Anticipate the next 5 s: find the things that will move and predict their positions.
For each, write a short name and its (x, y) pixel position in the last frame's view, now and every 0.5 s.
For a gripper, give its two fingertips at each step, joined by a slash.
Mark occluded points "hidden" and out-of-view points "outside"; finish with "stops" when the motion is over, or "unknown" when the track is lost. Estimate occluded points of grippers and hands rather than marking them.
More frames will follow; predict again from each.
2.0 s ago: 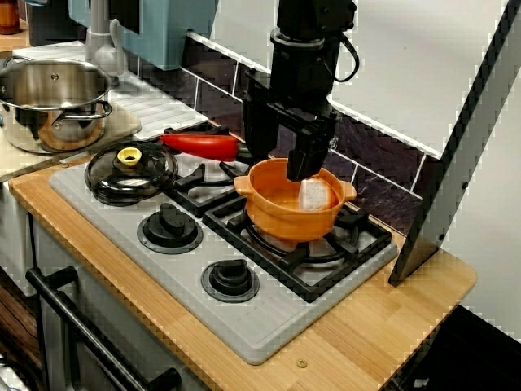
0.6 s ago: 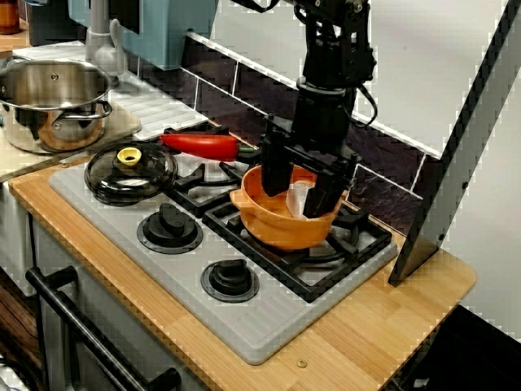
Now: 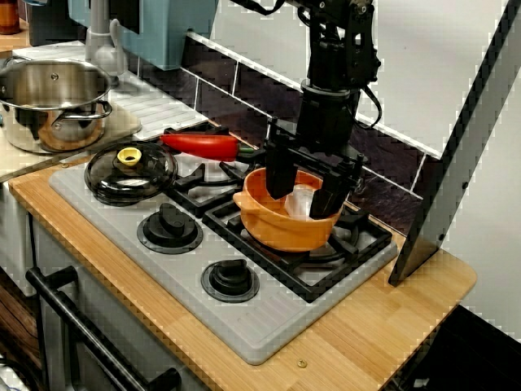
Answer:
orange pot: (291, 209) (291, 209) (289, 209) (282, 207) (275, 206) (271, 204) (268, 201) (265, 200) (256, 201) stops
white and orange toy sushi: (303, 204) (303, 204) (299, 204) (294, 202) (289, 200) (285, 197) (281, 195) (279, 193) (274, 195) stops
black robot gripper: (278, 196)/(318, 218) (276, 198)/(320, 219) (270, 201)/(317, 218) (266, 199)/(313, 211) (261, 197)/(309, 204) (257, 196)/(305, 199) (253, 195)/(303, 195) (249, 190)/(297, 190) (251, 189)/(269, 186) (247, 189)/(259, 185) (242, 191)/(253, 187)

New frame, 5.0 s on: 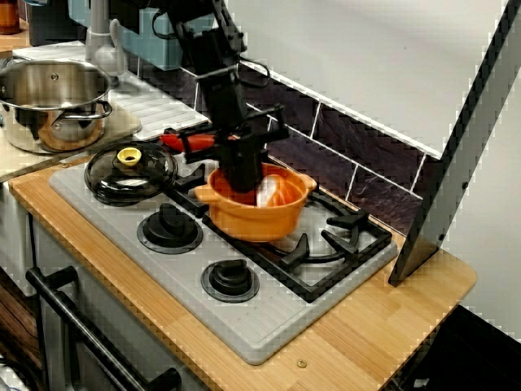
orange pot: (256, 202) (247, 197) (242, 194) (242, 194) (246, 197) (259, 204) (262, 205) (258, 202) (262, 196) (260, 193) (256, 196)
white and orange toy sushi: (273, 193) (267, 194) (260, 193) (260, 193) (264, 195) (278, 204) (280, 205) (275, 203) (278, 199) stops
black robot gripper: (242, 191)/(253, 187) (225, 193)/(263, 187) (217, 191)/(267, 183) (217, 191)/(268, 182) (230, 199)/(281, 193) (249, 211)/(300, 208) (252, 212)/(302, 209) (248, 205)/(298, 203) (252, 195)/(300, 199) (252, 193)/(299, 199) (247, 190)/(292, 198)

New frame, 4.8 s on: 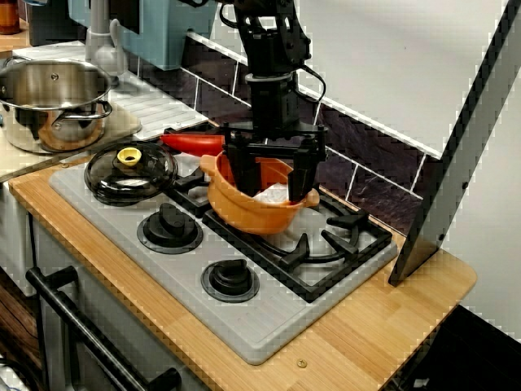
black robot gripper: (249, 194)/(296, 200) (243, 185)/(287, 195) (240, 179)/(283, 188) (237, 174)/(281, 182) (234, 164)/(278, 170) (229, 156)/(271, 162) (224, 153)/(265, 162) (219, 152)/(259, 163) (214, 152)/(255, 166) (208, 152)/(248, 168) (209, 154)/(248, 172)

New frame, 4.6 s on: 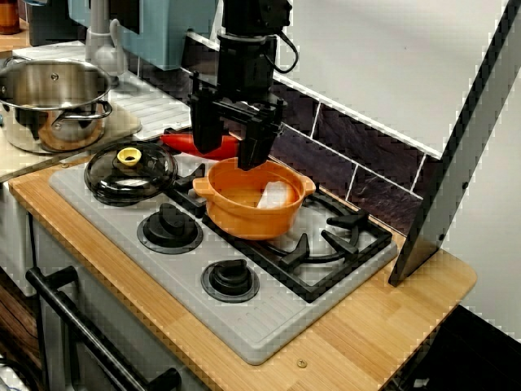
orange pot: (254, 199) (254, 199) (254, 199) (254, 199) (254, 199) (254, 199) (254, 199) (255, 199) (255, 199) (277, 193) (272, 188)
white and orange toy sushi: (276, 197) (276, 197) (276, 197) (276, 197) (276, 197) (276, 197) (276, 197) (277, 199) (277, 199) (295, 190) (289, 186)
black robot gripper: (207, 152)/(246, 169) (210, 155)/(249, 173) (213, 159)/(251, 177) (216, 162)/(254, 182) (213, 163)/(252, 182) (211, 162)/(250, 180) (211, 159)/(250, 178) (218, 166)/(257, 186) (227, 165)/(252, 182) (238, 172)/(249, 176) (232, 165)/(243, 169)

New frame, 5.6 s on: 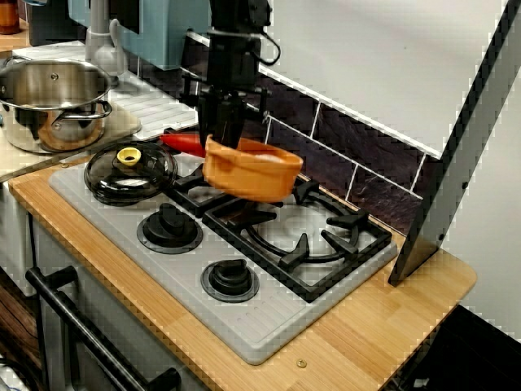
orange pot: (252, 169) (229, 124) (205, 90) (179, 72) (174, 68) (177, 58) (171, 52) (156, 53) (155, 62) (179, 82) (195, 90)
white and orange toy sushi: (269, 168) (247, 123) (225, 89) (202, 72) (201, 65) (204, 54) (199, 49) (185, 50) (182, 61) (204, 82) (217, 91)
black robot gripper: (213, 147)/(225, 151) (190, 100)/(202, 104) (169, 66)/(180, 70) (148, 51)/(159, 55) (146, 44)/(156, 48) (150, 30)/(158, 33) (147, 23)/(154, 26) (133, 23)/(140, 26) (129, 30)/(136, 33) (150, 51)/(157, 53) (165, 60)/(171, 64)

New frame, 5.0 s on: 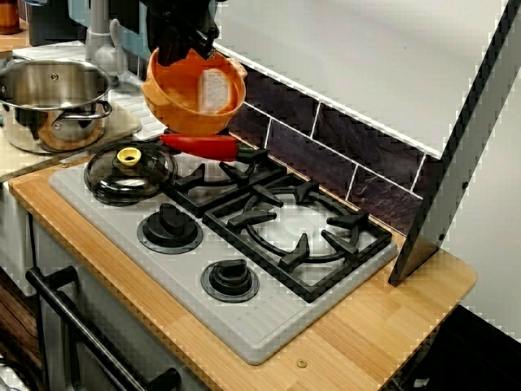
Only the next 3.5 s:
orange pot: (195, 90) (201, 81) (203, 98) (202, 107) (201, 104) (200, 82) (200, 59) (205, 59)
white and orange toy sushi: (217, 91) (222, 82) (223, 101) (222, 111) (222, 109) (221, 87) (222, 64) (225, 66)
black robot gripper: (165, 60)/(171, 64) (171, 51)/(176, 55) (173, 70)/(179, 73) (173, 81)/(178, 84) (172, 78)/(178, 81) (170, 54)/(176, 58) (169, 29)/(175, 33) (173, 30)/(179, 33)

